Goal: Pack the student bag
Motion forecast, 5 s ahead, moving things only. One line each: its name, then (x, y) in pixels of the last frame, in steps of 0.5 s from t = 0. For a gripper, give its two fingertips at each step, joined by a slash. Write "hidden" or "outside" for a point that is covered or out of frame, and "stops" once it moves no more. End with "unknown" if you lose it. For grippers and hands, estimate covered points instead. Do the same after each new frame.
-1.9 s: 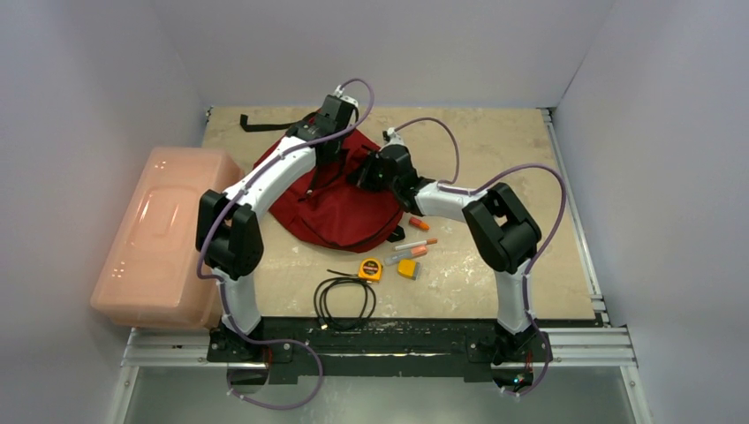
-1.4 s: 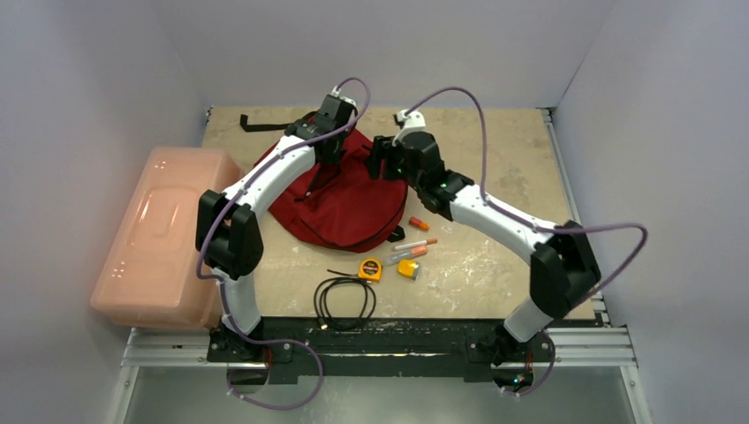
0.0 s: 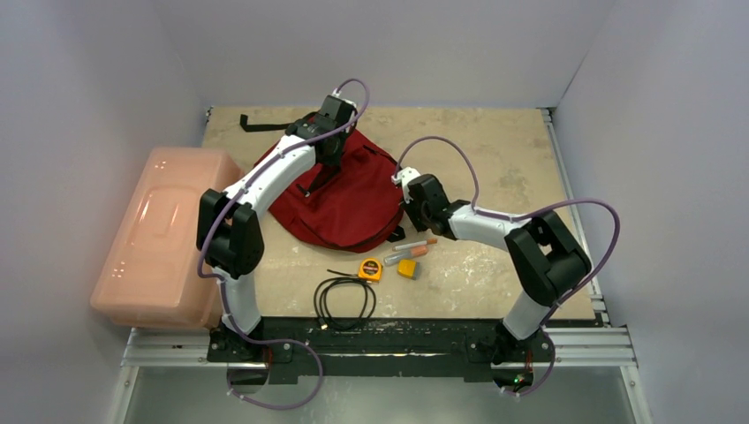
small orange eraser: hidden (417, 206) (354, 182) hidden hidden hidden hidden hidden hidden hidden hidden
robot's right gripper: (416, 219)/(419, 217) (417, 205)/(418, 205) (354, 175)/(354, 175) (322, 166)/(322, 166) (376, 169)/(380, 168) (401, 264)/(422, 253) (397, 274)/(415, 258) (400, 260)/(409, 253) (336, 190)/(345, 187) (315, 161)/(323, 159) (317, 160)/(335, 156)

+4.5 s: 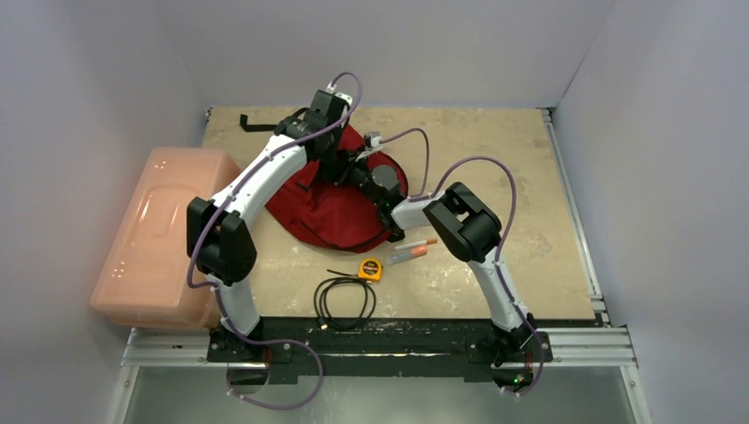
grey highlighter with orange cap: (406, 254) (406, 254) (406, 254) hidden hidden hidden (409, 254) (388, 230) (343, 195) (324, 170) hidden
robot's right gripper: (315, 161)/(323, 159) (318, 161)/(336, 156) (358, 186)/(383, 171) (405, 254)/(412, 223) (401, 275)/(395, 248) (397, 276)/(392, 255) (396, 271)/(395, 263) (377, 233)/(381, 227) (341, 177)/(343, 181) (327, 142)/(329, 147) (328, 138)/(330, 142)

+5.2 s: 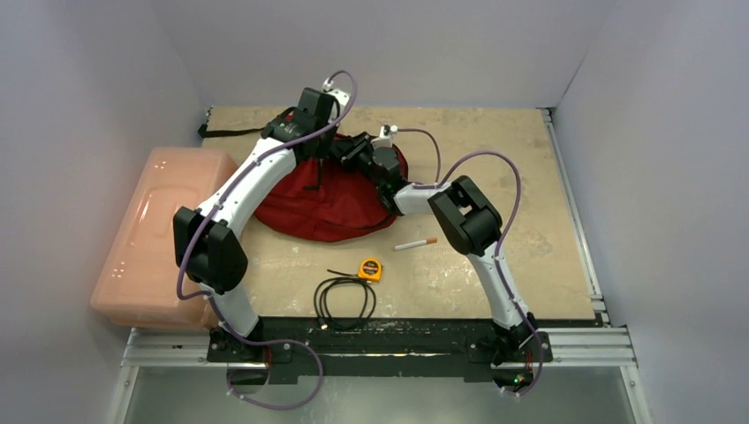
thin white pen with orange cap: (415, 244) (415, 244) (415, 244) (415, 244) (414, 249) (414, 255) (392, 232) (339, 180) (320, 165) hidden hidden
robot's right gripper: (324, 143)/(327, 146) (315, 169)/(322, 170) (346, 167)/(369, 162) (401, 263)/(407, 230) (408, 262)/(410, 238) (407, 254)/(407, 254) (383, 227)/(384, 226) (338, 182)/(338, 183) (311, 155)/(311, 155) (306, 156)/(312, 158) (333, 173)/(354, 172)

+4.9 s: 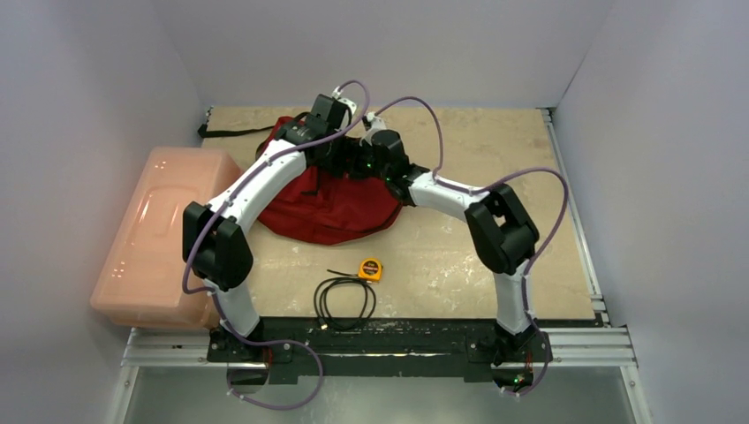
red backpack: (330, 183) (331, 183) (346, 188) (357, 195) (362, 198) stops
robot's left gripper: (317, 153)/(318, 154) (318, 154)/(320, 155) (326, 162)/(327, 163) (341, 180)/(350, 183) (295, 193)/(316, 190) (288, 241)/(302, 227) (286, 249)/(300, 235) (313, 242)/(322, 231) (327, 234)/(336, 219) (329, 240)/(335, 222) (329, 228)/(334, 211)
robot's right gripper: (323, 168)/(341, 168) (394, 185)/(422, 187) (398, 191)/(399, 191) (427, 218)/(437, 219) (380, 201)/(401, 181) (318, 212)/(320, 188) (333, 215)/(335, 207) (334, 210)/(334, 210) stops

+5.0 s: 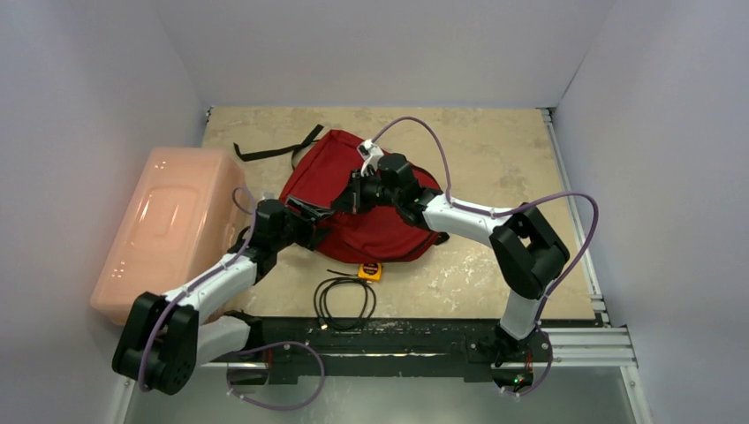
red backpack: (363, 198) (363, 197) (363, 197) (363, 198) (361, 198) (360, 199) (359, 199) (359, 200) (359, 201) (389, 193) (482, 169)
robot's left gripper: (329, 228)/(333, 211) (333, 217)/(334, 215) (330, 219)/(334, 215) (336, 221)/(355, 219) (337, 213)/(353, 213) (339, 219)/(341, 219) (338, 223)/(339, 223) (330, 231)/(343, 232) (328, 218)/(356, 223) (315, 195)/(343, 210) (313, 203)/(339, 222)
robot's right gripper: (332, 206)/(332, 206) (340, 196)/(340, 195) (345, 186)/(345, 186) (345, 185)/(345, 185) (344, 186)/(344, 186) (353, 168)/(353, 168) (364, 144)/(364, 144) (396, 138)/(422, 140) (421, 229)/(443, 238) (419, 217)/(419, 217) (508, 120)/(509, 120)

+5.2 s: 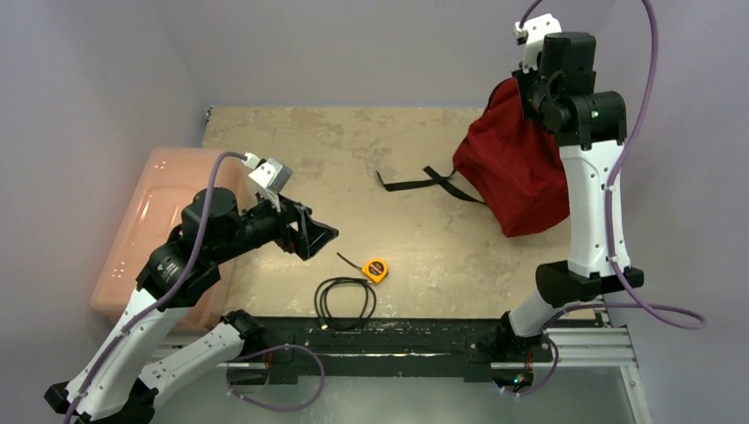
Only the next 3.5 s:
red backpack: (521, 158) (539, 157) (564, 158) (570, 159) (576, 161) stops
robot's left gripper: (312, 209)/(338, 229) (322, 207)/(349, 225) (327, 204)/(354, 221) (327, 204)/(354, 221) (328, 205)/(355, 222) (330, 207)/(356, 223) (327, 206)/(354, 222) (250, 171)/(288, 185)
robot's right gripper: (534, 98)/(534, 97) (594, 94)/(595, 93) (621, 98)/(622, 98) (631, 94)/(632, 94) (594, 102)/(641, 97) (575, 85)/(623, 93) (572, 78)/(614, 96) (619, 68)/(668, 89)

